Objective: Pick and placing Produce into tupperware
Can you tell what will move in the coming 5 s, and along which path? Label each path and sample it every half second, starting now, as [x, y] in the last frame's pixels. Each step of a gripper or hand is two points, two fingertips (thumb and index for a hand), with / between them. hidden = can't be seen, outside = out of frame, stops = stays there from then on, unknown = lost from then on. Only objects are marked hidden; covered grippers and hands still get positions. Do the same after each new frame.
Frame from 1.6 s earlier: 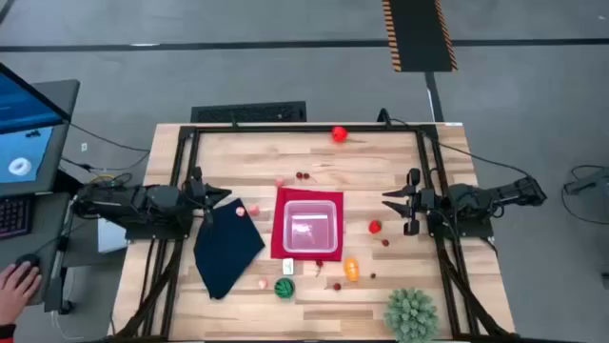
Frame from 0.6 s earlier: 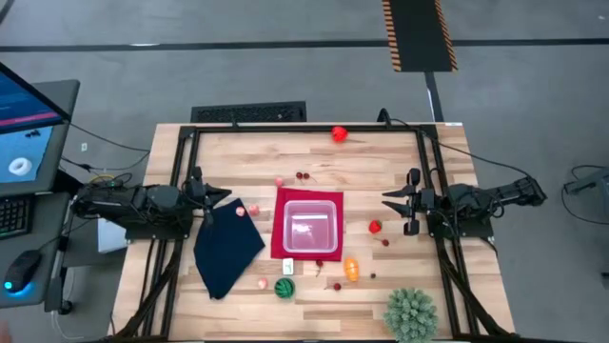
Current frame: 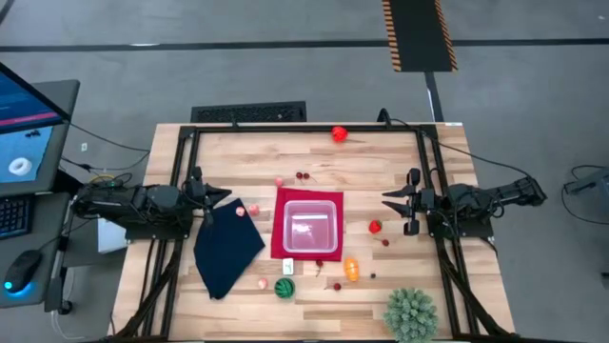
hand on the right: outside outside outside outside outside outside outside outside outside [574, 222]/[578, 232] [544, 101]/[541, 111]
robot's right gripper: [382, 202]/[382, 194] [382, 202]/[382, 194] [382, 202]/[382, 194] [382, 202]/[382, 194] [382, 202]/[382, 194] [382, 202]/[382, 196] [382, 214]/[381, 208] [385, 216]/[385, 210] [395, 219]/[397, 213] [392, 226]/[394, 217] [388, 229]/[388, 219]

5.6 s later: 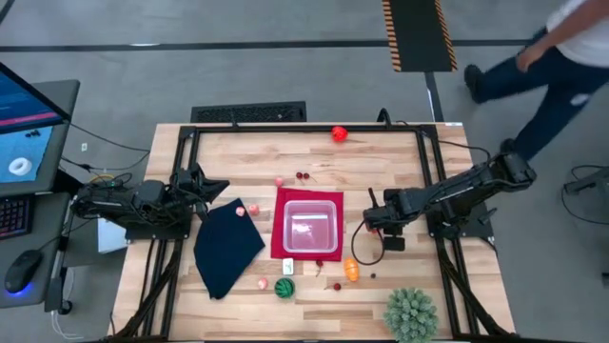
hand on the right: [519, 63]/[523, 71] [499, 18]/[503, 27] outside outside outside outside outside outside outside outside outside

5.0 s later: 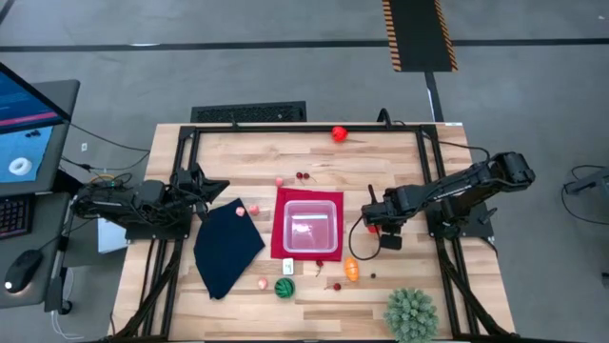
red strawberry: [374, 227] [369, 225] [361, 223] [345, 223] [329, 224] [318, 227] [311, 230] stops
robot's left gripper: [230, 181]/[230, 181] [229, 180]/[229, 180] [229, 180]/[229, 180] [229, 180]/[229, 180] [228, 176]/[228, 176] [228, 177]/[228, 177] [229, 178]/[229, 178] [229, 178]/[229, 178] [229, 178]/[229, 178] [233, 195]/[233, 195] [247, 201]/[247, 201]
robot's right gripper: [388, 227]/[388, 223] [385, 226]/[385, 226] [372, 224]/[372, 223] [356, 221]/[356, 220] [340, 224]/[340, 224] [322, 231]/[322, 231] [321, 230]/[320, 226] [343, 233]/[343, 227] [364, 251]/[363, 237] [355, 252]/[355, 239] [347, 252]/[345, 241]

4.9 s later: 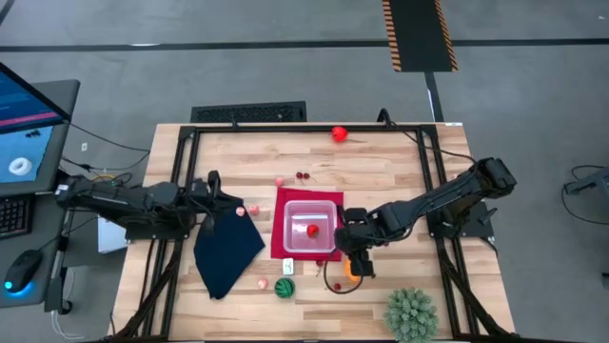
robot's left gripper: [244, 200]/[244, 200] [250, 201]/[250, 201] [248, 187]/[248, 187] stops
robot's right gripper: [347, 253]/[346, 242] [358, 220]/[358, 209] [366, 160]/[373, 154] [349, 146]/[356, 141] [331, 132]/[347, 123] [333, 134]/[351, 126] [331, 132]/[349, 127] [330, 134]/[348, 129] [328, 138]/[346, 134] stops

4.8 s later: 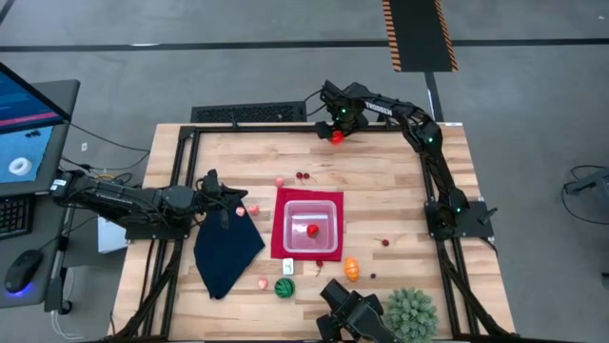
round red fruit: [336, 137] [336, 137] [334, 139] [332, 142] [328, 142] [316, 168] [307, 198] [307, 224] [309, 232] [309, 233] [308, 228]
robot's right gripper: [329, 140]/[343, 137] [329, 141]/[342, 138] [327, 143]/[341, 139] [327, 146]/[340, 142] [322, 142]/[335, 137] [312, 167]/[323, 157] [305, 214]/[313, 199] [308, 239]/[314, 221] [317, 243]/[322, 226] [317, 248]/[321, 230] [317, 235]/[324, 211]

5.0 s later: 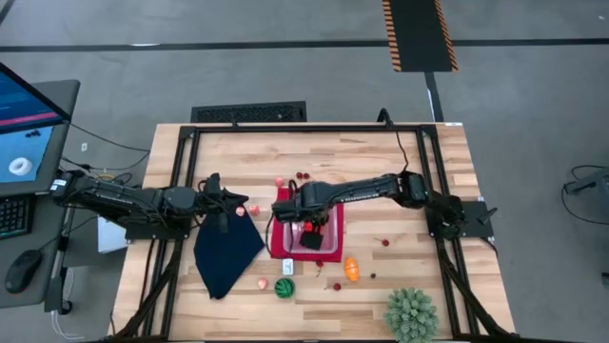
robot's left gripper: [249, 197]/[249, 197] [248, 198]/[248, 198] [247, 209]/[247, 209] [242, 224]/[242, 224] [238, 218]/[238, 218] [238, 222]/[238, 222] [237, 223]/[237, 223] [242, 213]/[242, 213] [245, 202]/[245, 202] stops
robot's right gripper: [317, 235]/[324, 211] [309, 205]/[317, 182] [314, 188]/[318, 163] [342, 192]/[333, 163] [369, 219]/[357, 192] [371, 228]/[368, 208] [374, 249]/[372, 230] [368, 235]/[373, 214] [374, 232]/[382, 213] [376, 238]/[383, 218] [373, 248]/[379, 227]

